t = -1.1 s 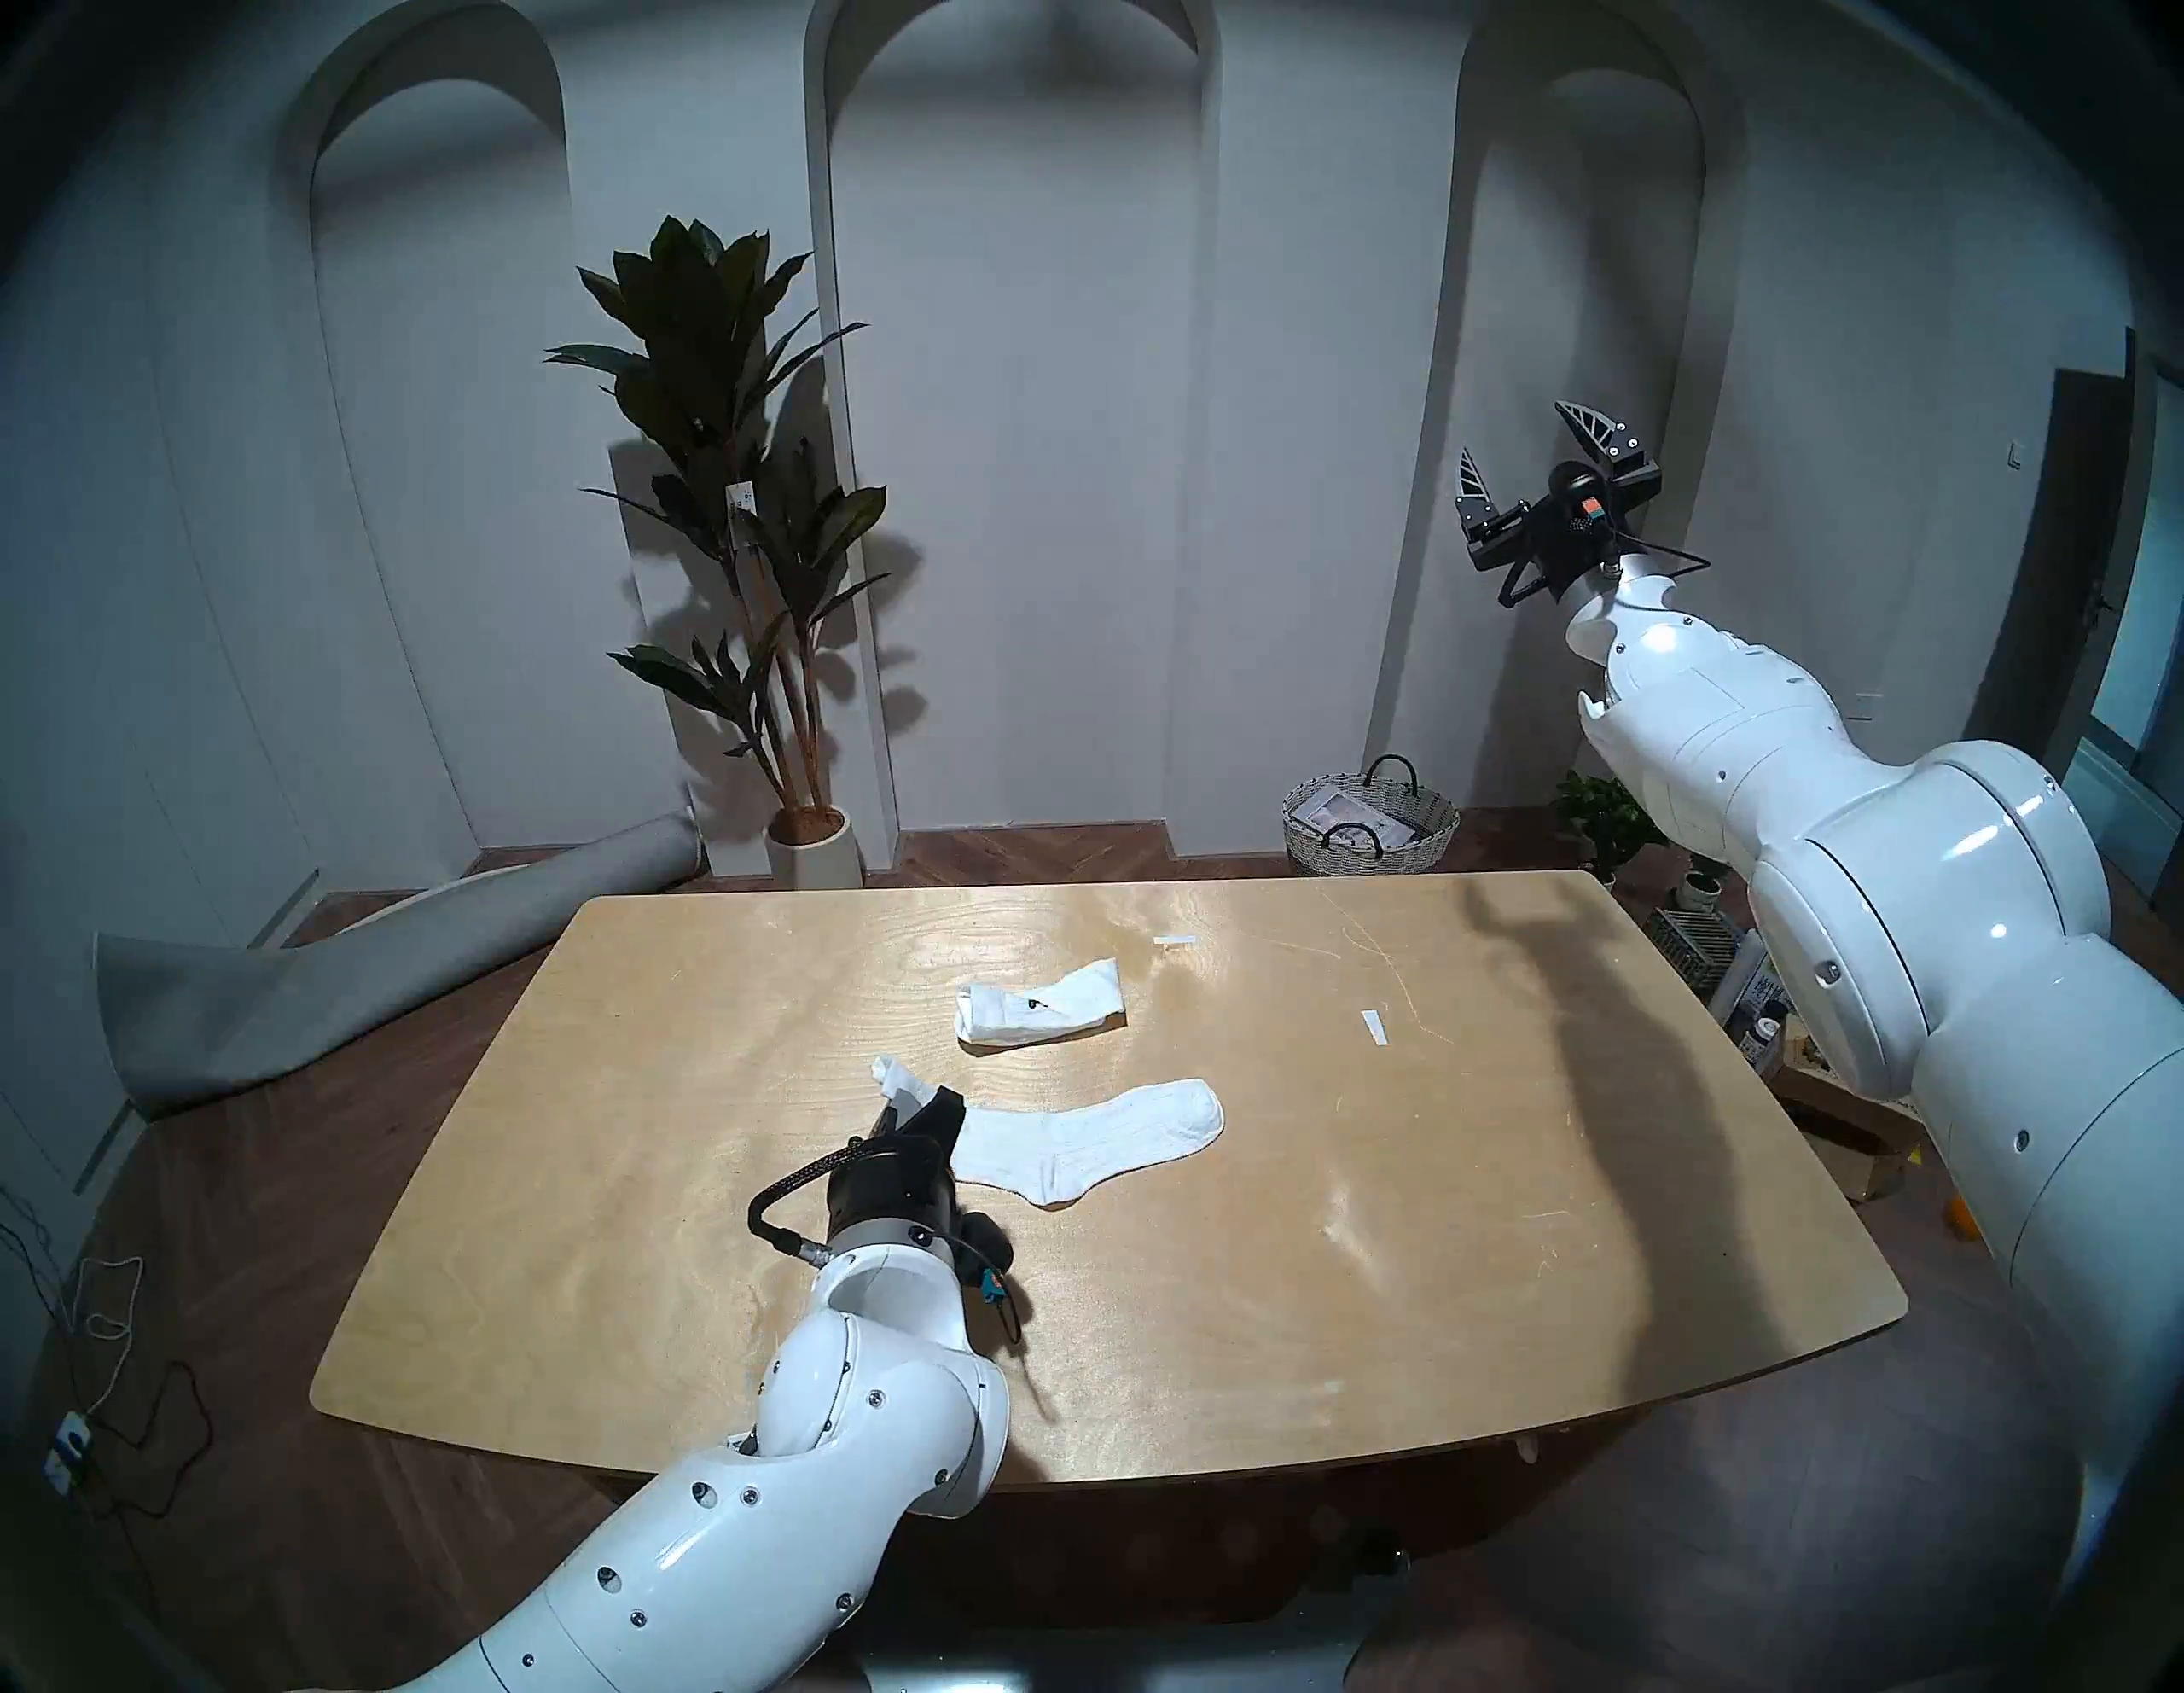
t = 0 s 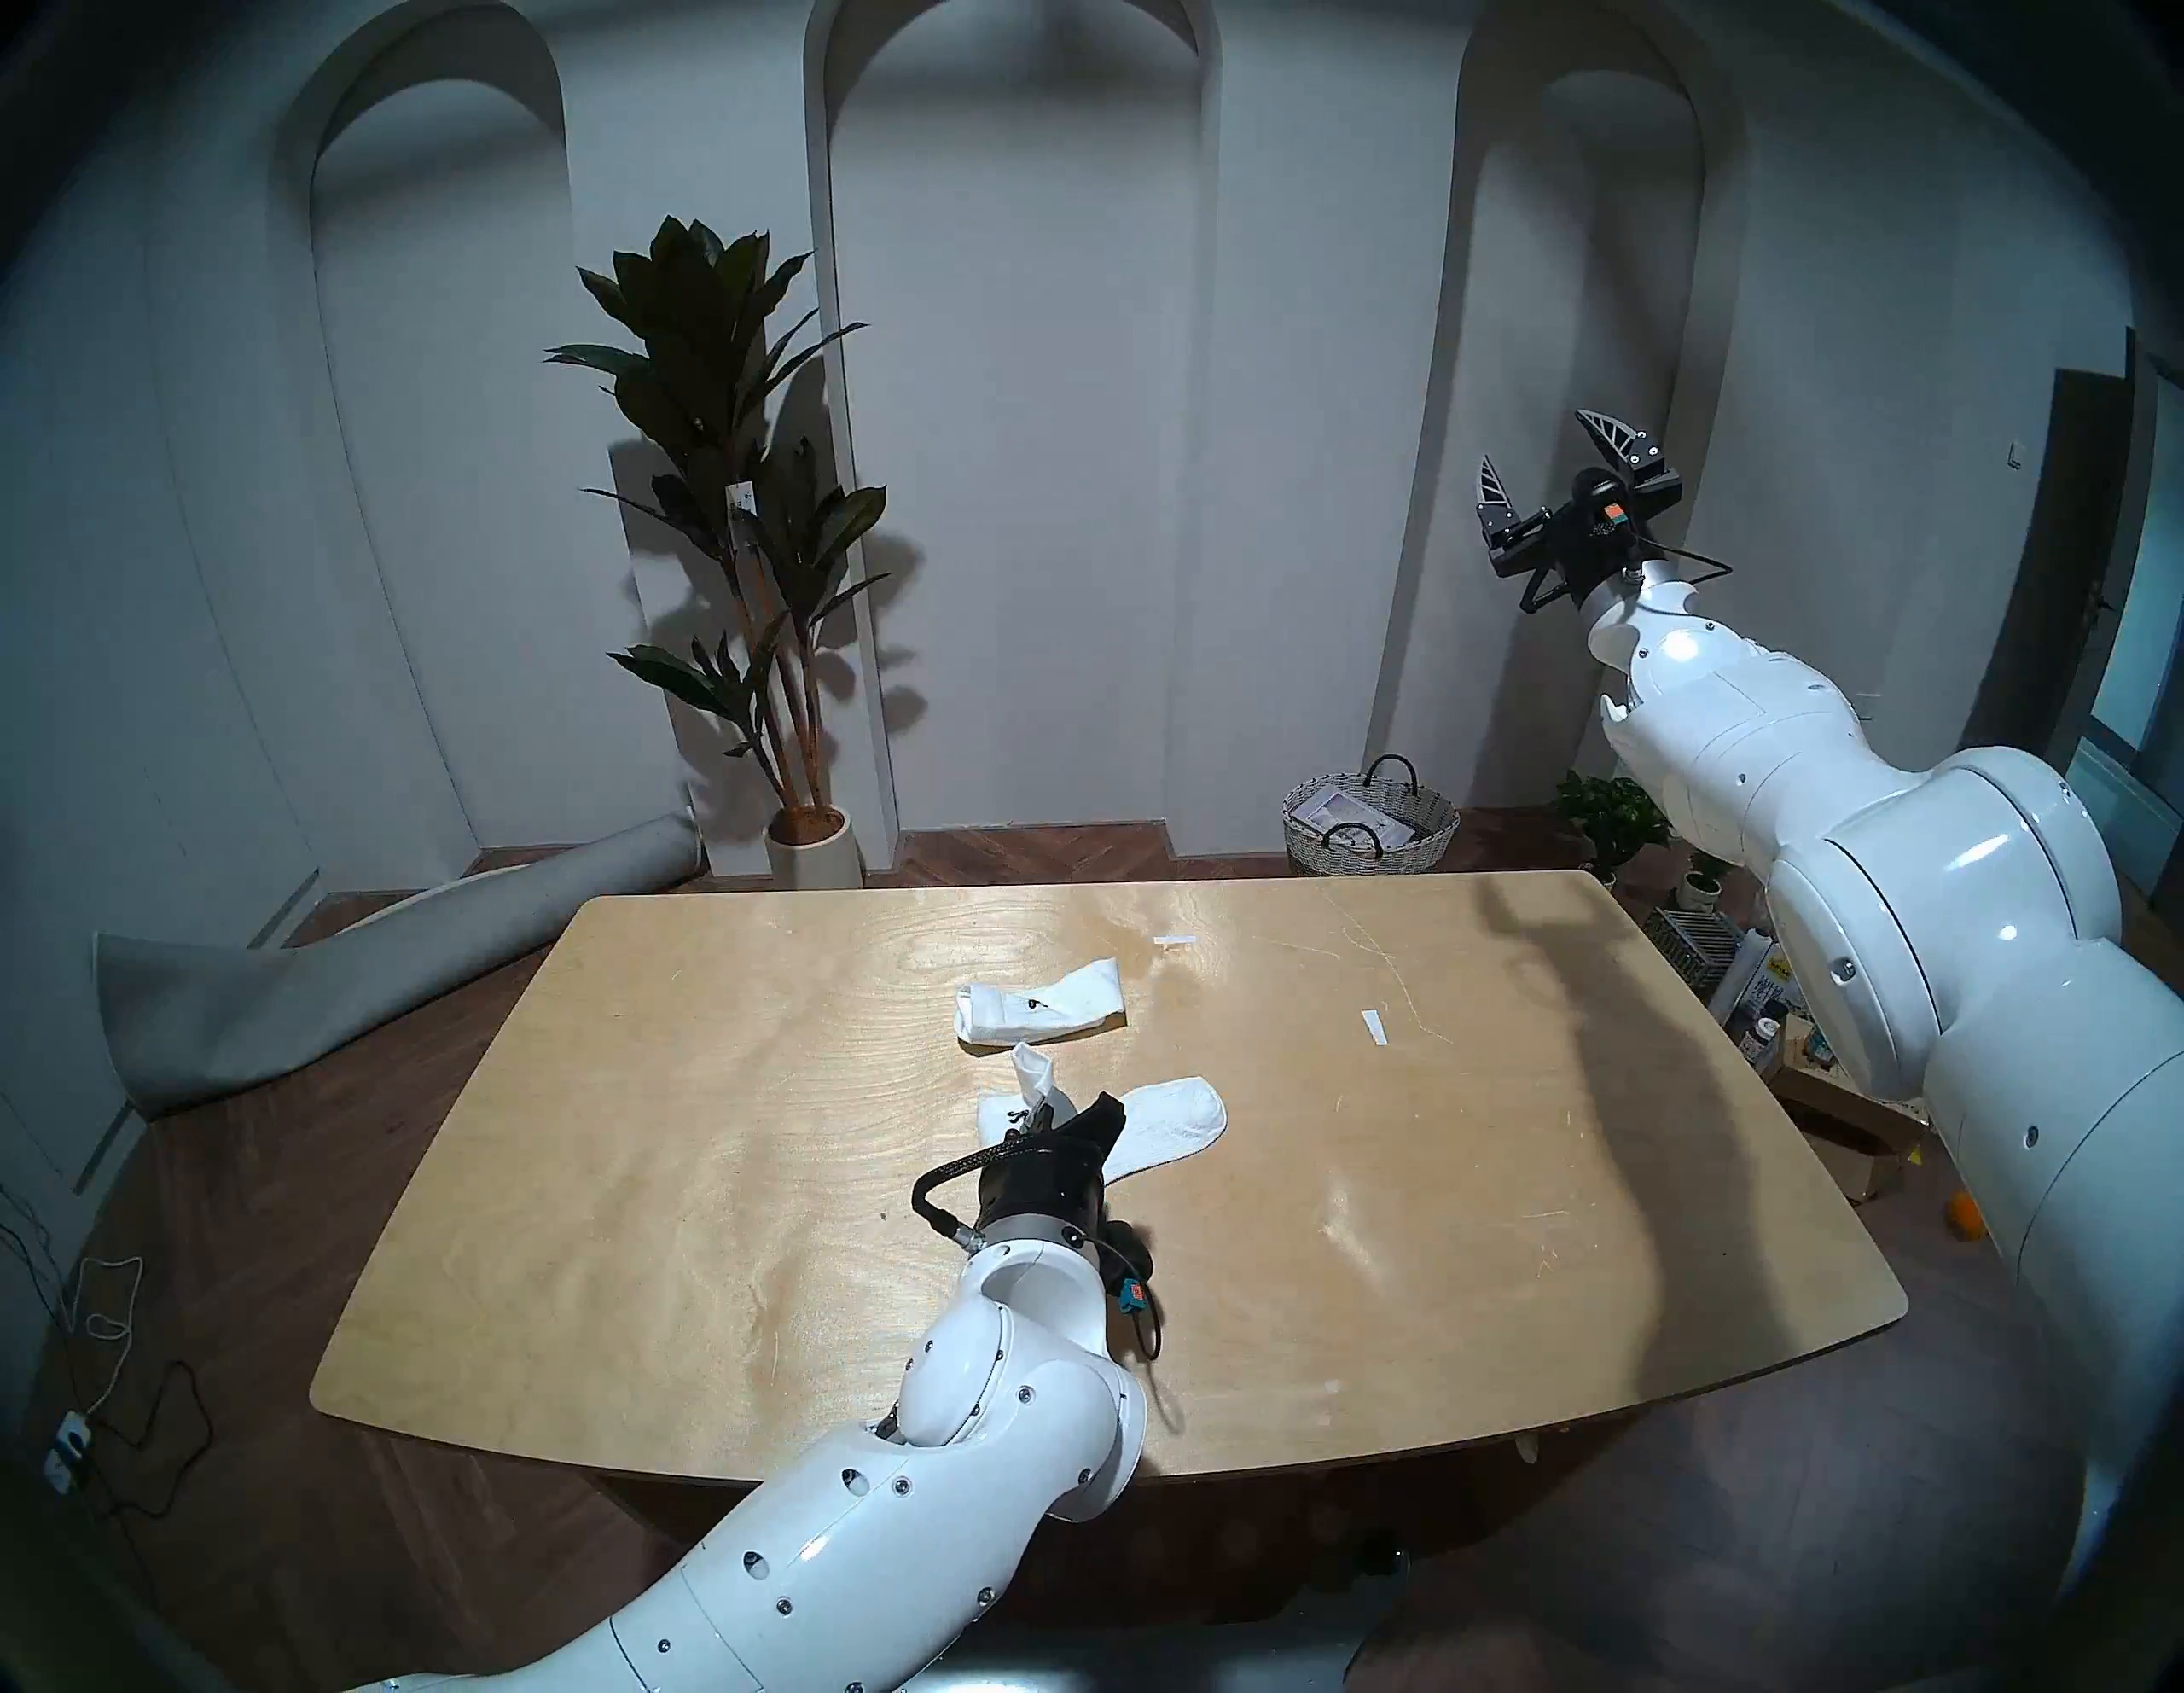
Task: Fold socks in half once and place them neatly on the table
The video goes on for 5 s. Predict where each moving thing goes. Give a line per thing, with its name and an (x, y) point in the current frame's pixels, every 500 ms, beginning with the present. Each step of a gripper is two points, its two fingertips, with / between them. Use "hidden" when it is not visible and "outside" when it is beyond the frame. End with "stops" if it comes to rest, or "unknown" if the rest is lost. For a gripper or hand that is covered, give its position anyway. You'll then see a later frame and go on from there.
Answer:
white sock with black logo: (1089, 1130) (1111, 1122) (1121, 1122) stops
robot's left gripper: (1054, 1091)/(1053, 1093) (1112, 1067)/(1110, 1069) (1148, 1084)/(1146, 1086) (1167, 1075)/(1164, 1077) (1206, 1041)/(1142, 1104) (1187, 921)/(1130, 994) (924, 889)/(911, 977) (797, 889)/(806, 978) (683, 865)/(728, 951) (522, 901)/(604, 968) (474, 981)/(574, 1019)
robot's right gripper: (1587, 406)/(1494, 448) (1601, 415)/(1507, 456) (1613, 423)/(1519, 463) (1629, 430)/(1535, 469) (1635, 436)/(1541, 475) (1606, 443)/(1514, 485) (1548, 445)/(1461, 495) (1508, 446)/(1425, 503) (1461, 487)/(1386, 550) (1434, 528)/(1364, 593) (1468, 567)/(1390, 618)

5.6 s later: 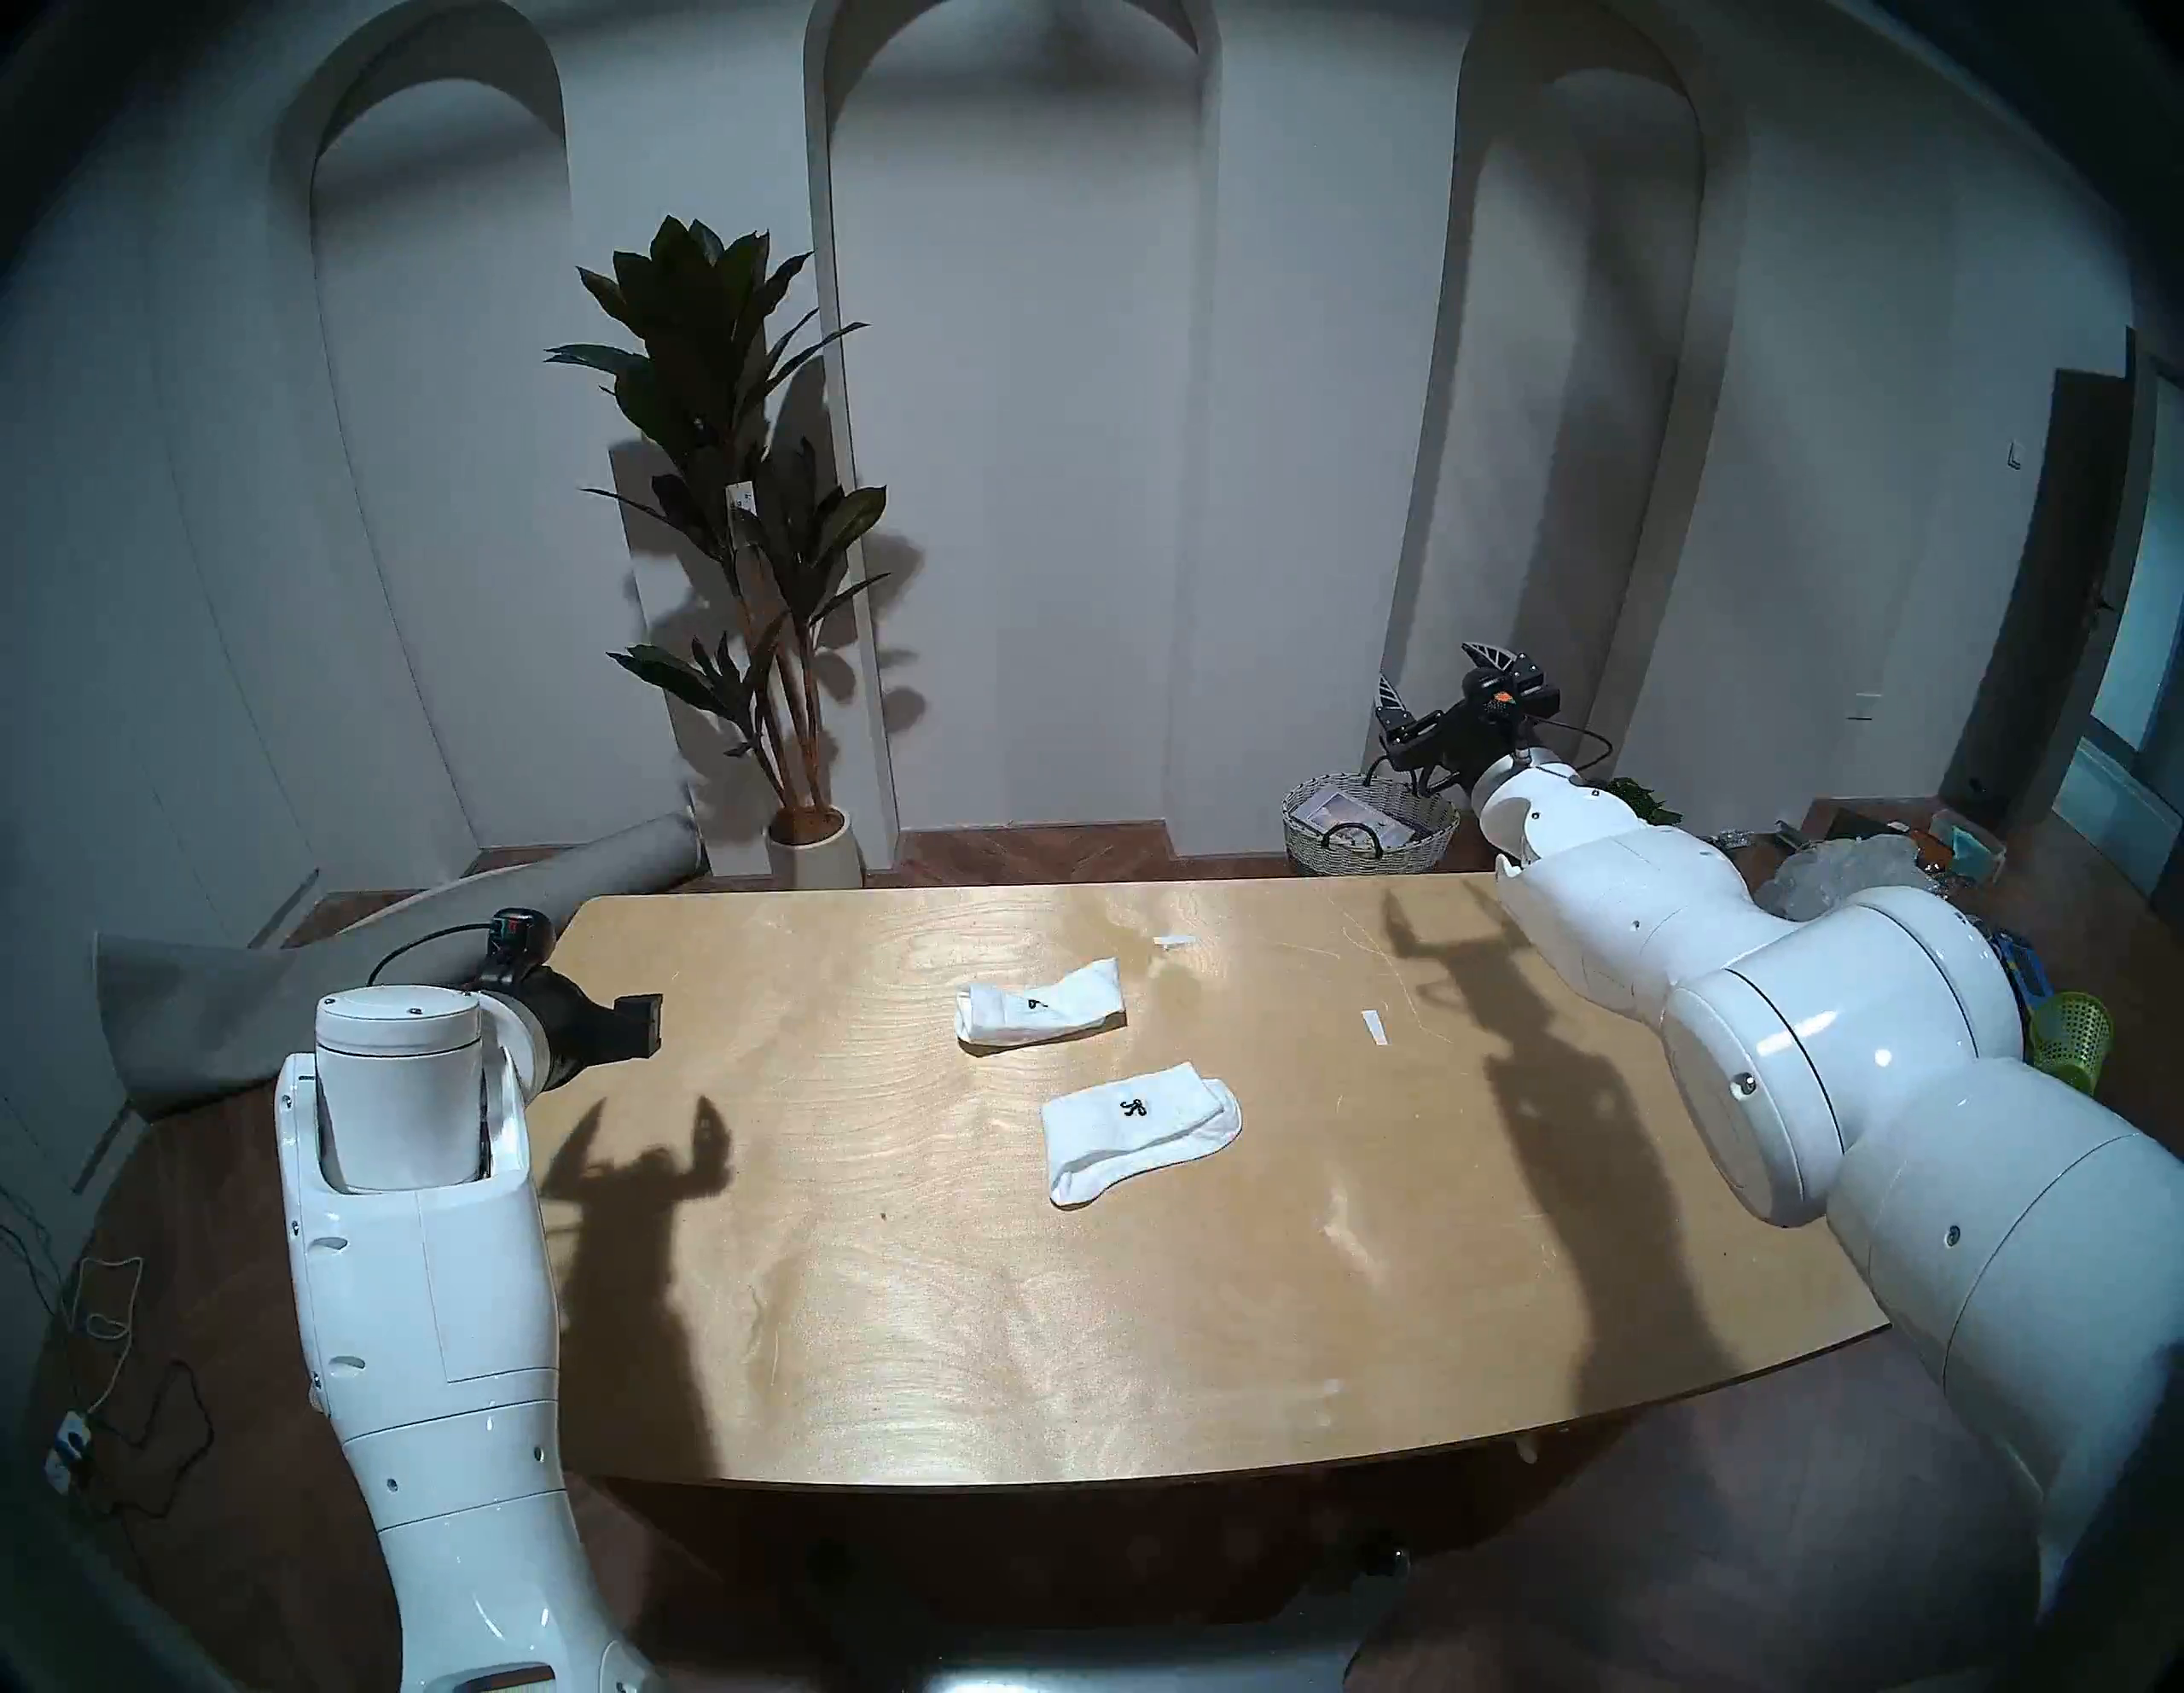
robot's left gripper: (544, 996)/(645, 1003) (636, 918)/(728, 907) (715, 848)/(802, 835) (786, 839)/(870, 827) (823, 829)/(907, 819) (822, 818)/(909, 811) stops
robot's right gripper: (1465, 642)/(1384, 672) (1430, 659)/(1349, 670) (1412, 671)/(1334, 667) (1380, 697)/(1306, 694) (1392, 719)/(1322, 723) (1384, 743)/(1317, 753) (1394, 735)/(1330, 743) (1385, 751)/(1325, 760) (1373, 745)/(1315, 759) (1388, 735)/(1327, 754) (1424, 728)/(1360, 741)

